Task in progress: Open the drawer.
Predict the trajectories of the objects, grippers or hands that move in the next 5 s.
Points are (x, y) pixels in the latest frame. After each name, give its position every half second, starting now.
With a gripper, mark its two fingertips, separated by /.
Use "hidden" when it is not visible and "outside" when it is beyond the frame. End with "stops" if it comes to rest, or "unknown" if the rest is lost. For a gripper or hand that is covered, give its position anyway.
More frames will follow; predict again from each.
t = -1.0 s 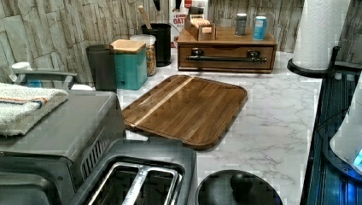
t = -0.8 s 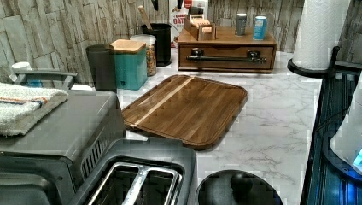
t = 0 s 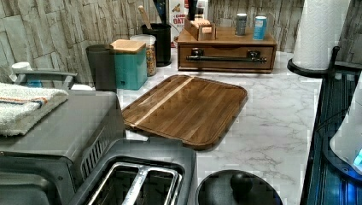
black robot gripper: (165, 24)/(191, 20) (182, 32)/(203, 26) (194, 35)/(207, 27) (214, 45)/(218, 35) (224, 45)/(222, 34) (229, 51)/(224, 41) (231, 59)/(227, 48) (230, 53)/(228, 43) (227, 52)/(225, 42) (225, 58)/(223, 48) (225, 65)/(225, 54)

